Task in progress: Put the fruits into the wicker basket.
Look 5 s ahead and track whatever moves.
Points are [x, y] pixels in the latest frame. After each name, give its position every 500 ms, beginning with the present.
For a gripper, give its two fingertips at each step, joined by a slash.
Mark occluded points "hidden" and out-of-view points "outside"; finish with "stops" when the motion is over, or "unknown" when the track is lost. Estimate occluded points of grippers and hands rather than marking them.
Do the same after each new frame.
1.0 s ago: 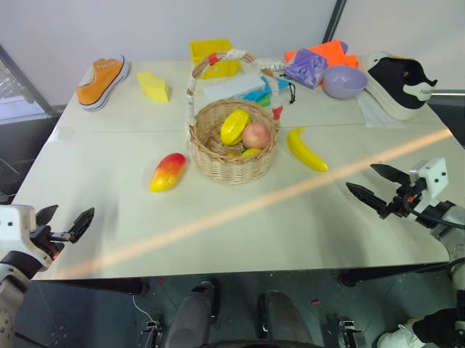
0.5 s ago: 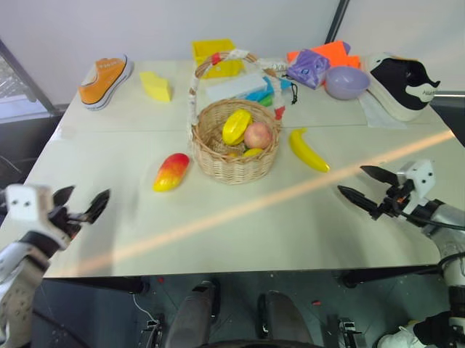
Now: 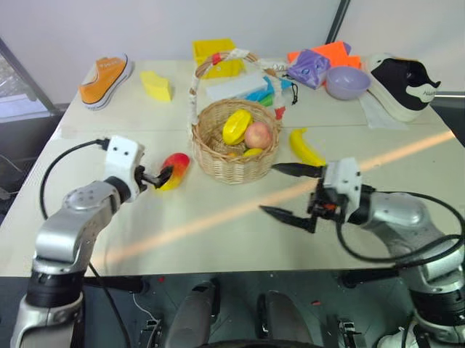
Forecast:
red and yellow mango: [169, 172] [167, 170] [144, 164] [230, 116] [222, 130] [217, 141] [217, 141] [217, 141] [217, 141] [217, 141] [326, 121]
yellow banana: [304, 151] [304, 151] [304, 151] [304, 151] [302, 150] [301, 148] [292, 155] [214, 127] [210, 144] [212, 144] [312, 118]
wicker basket: [233, 131] [233, 131] [233, 131] [233, 131] [233, 131] [233, 131] [233, 131] [232, 131] [226, 131] [226, 131] [339, 114]
yellow starfruit: [234, 126] [234, 126] [234, 126] [234, 126] [231, 125] [229, 125] [229, 125] [229, 125] [229, 125] [229, 125] [347, 111]
pink apple: [256, 136] [256, 136] [256, 136] [256, 136] [252, 135] [249, 135] [249, 135] [249, 135] [249, 135] [249, 135] [358, 129]
left gripper: [147, 159]/[173, 166] [164, 162]/[184, 172] [138, 157]/[160, 167] [222, 112]/[242, 125] [223, 136]/[242, 160] [224, 154]/[242, 186] [193, 151]/[213, 177] [175, 145]/[197, 170] [185, 141]/[209, 166] [189, 140]/[214, 164] [191, 138]/[215, 162]
right gripper: [271, 166]/[259, 206] [254, 173]/[243, 215] [256, 167]/[246, 210] [286, 152]/[268, 184] [298, 149]/[282, 168] [311, 147]/[296, 154] [307, 161]/[297, 172] [239, 123]/[226, 139] [281, 103]/[257, 133] [270, 104]/[257, 108] [379, 103]/[375, 120]

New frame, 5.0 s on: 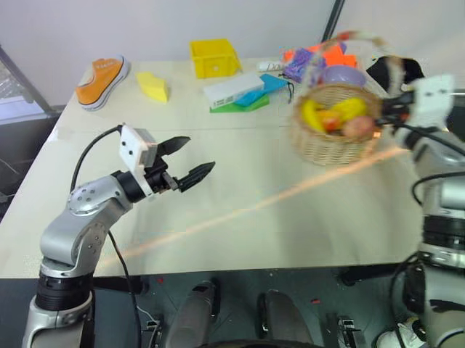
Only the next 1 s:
red and yellow mango: [326, 121] [373, 125] [371, 125]
yellow banana: [312, 118] [363, 120] [360, 120]
wicker basket: [339, 114] [386, 122] [384, 120]
yellow starfruit: [347, 111] [398, 122] [395, 121]
pink apple: [358, 129] [405, 141] [401, 141]
left gripper: [191, 138]/[215, 162] [201, 141]/[223, 164] [147, 165]/[174, 178]
right gripper: [379, 103]/[375, 120] [428, 115]/[417, 120] [387, 146]/[362, 165]

